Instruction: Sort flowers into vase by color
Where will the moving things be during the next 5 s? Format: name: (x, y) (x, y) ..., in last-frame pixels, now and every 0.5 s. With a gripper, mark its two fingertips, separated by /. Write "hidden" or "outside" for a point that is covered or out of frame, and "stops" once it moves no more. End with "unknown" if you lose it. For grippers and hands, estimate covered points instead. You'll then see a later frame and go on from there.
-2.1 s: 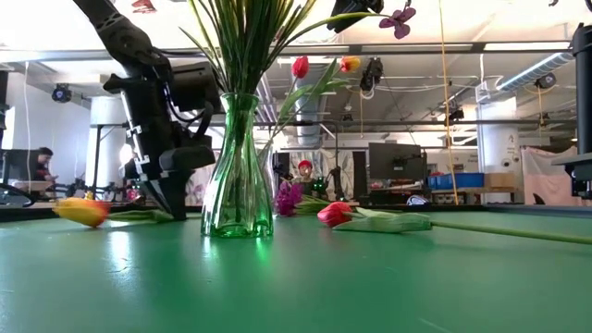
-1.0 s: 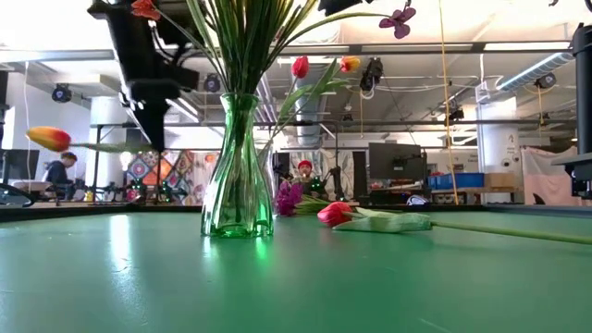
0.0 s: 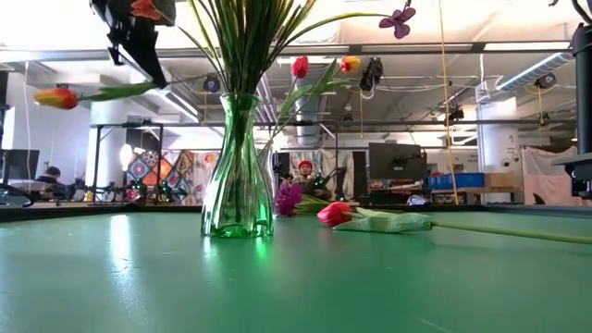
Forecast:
yellow-orange tulip: (109, 93) (113, 33) hidden hidden hidden hidden hidden hidden hidden hidden hidden
robot's left gripper: (163, 86)/(163, 86) (169, 29)/(169, 29) outside outside outside outside outside outside outside outside outside

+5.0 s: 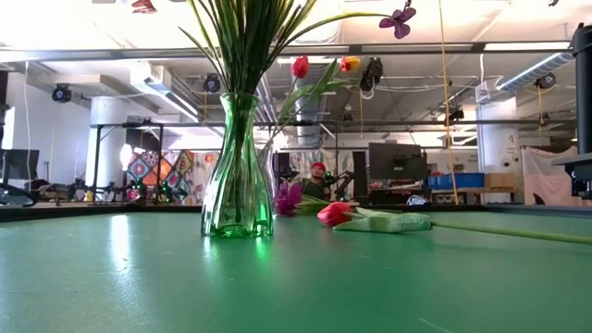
yellow-orange tulip: hidden hidden hidden hidden hidden hidden (229, 44) (231, 56) (231, 67) stops
robot's left gripper: outside outside outside outside (232, 25)/(232, 25) (231, 45)/(231, 45) (233, 54)/(233, 54) (238, 65)/(238, 65) (242, 79)/(242, 79) (247, 85)/(243, 78) (249, 89)/(243, 75)
robot's right gripper: outside outside outside outside outside stops

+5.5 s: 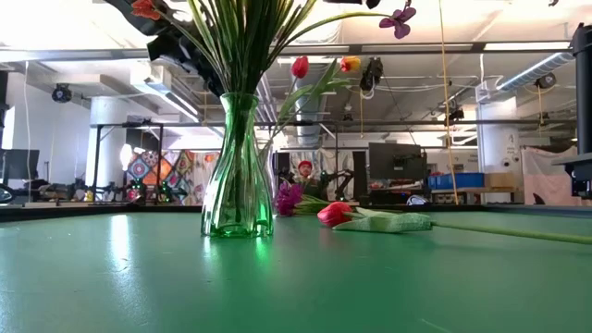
purple flower bunch: (310, 202) (310, 202) (310, 202) (310, 202) (310, 202) (310, 202) (310, 202) (310, 202) (308, 202) (319, 202) (351, 190)
robot's left gripper: (248, 85)/(241, 69) (248, 67)/(245, 52) (240, 35)/(237, 18) (222, 23)/(218, 5) (211, 33)/(210, 13) (211, 31)/(210, 12) (211, 32)/(210, 12) (210, 36)/(211, 18) stops
robot's right gripper: outside/(322, 0) (326, 13)/(337, 19) (352, 37)/(364, 40) (379, 57)/(391, 60) (371, 103)/(379, 109) (354, 162)/(357, 163) (353, 189)/(357, 190) (349, 207)/(351, 207) (356, 212)/(357, 212) (366, 209)/(366, 209) (396, 182)/(396, 182)

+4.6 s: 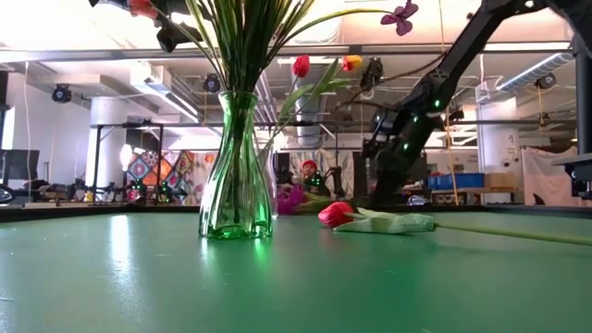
purple flower bunch: (322, 202) (359, 187) (393, 191) (407, 203) (407, 204) (406, 205) (404, 204) (404, 204) (402, 204) (405, 198) (417, 173)
robot's left gripper: (210, 37)/(211, 19) (209, 38)/(210, 20) (209, 38)/(210, 20) (209, 38)/(210, 20) (209, 38)/(210, 20) (209, 39)/(210, 20) (209, 39)/(210, 20) (182, 21)/(183, 1) (196, 19)/outside (183, 34)/(177, 11) (169, 40)/(162, 15)
robot's right gripper: (371, 204)/(371, 204) (404, 176)/(404, 176) (455, 170)/(455, 170) (460, 180)/(465, 184) (408, 189)/(417, 193) (413, 222)/(420, 222) (406, 195)/(417, 198) (426, 216)/(436, 217) (419, 217)/(428, 217) (421, 215)/(423, 215) (437, 178)/(437, 178)

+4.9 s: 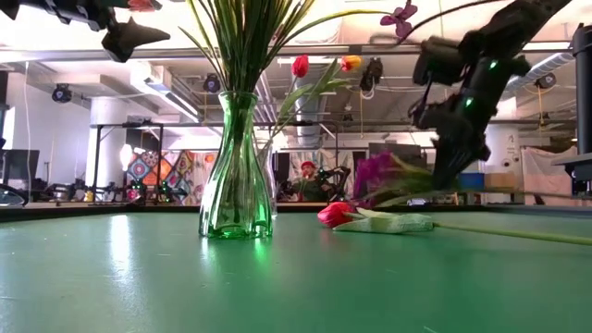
purple flower bunch: (416, 180) (421, 143) (421, 89) (406, 19) (384, 9) (340, 13) (289, 13) (258, 23) (252, 35) (247, 47) (245, 60)
robot's left gripper: (169, 36)/(163, 11) (171, 41)/(165, 15) (171, 42)/(166, 14) (174, 47)/(169, 20) (181, 44)/(176, 19) (190, 52)/(182, 28) (189, 52)/(181, 28) (189, 58)/(182, 34) stops
robot's right gripper: (435, 188)/(435, 188) (451, 146)/(451, 146) (449, 107)/(449, 108) (405, 21)/(405, 22) outside outside outside outside outside outside outside

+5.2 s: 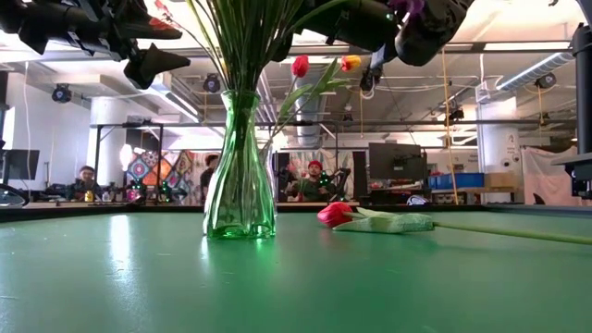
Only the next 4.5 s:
robot's left gripper: (188, 61)/(181, 38) (190, 30)/(179, 4) outside (176, 38)/(164, 13) (181, 50)/(168, 28) (192, 12)/outside outside outside outside outside

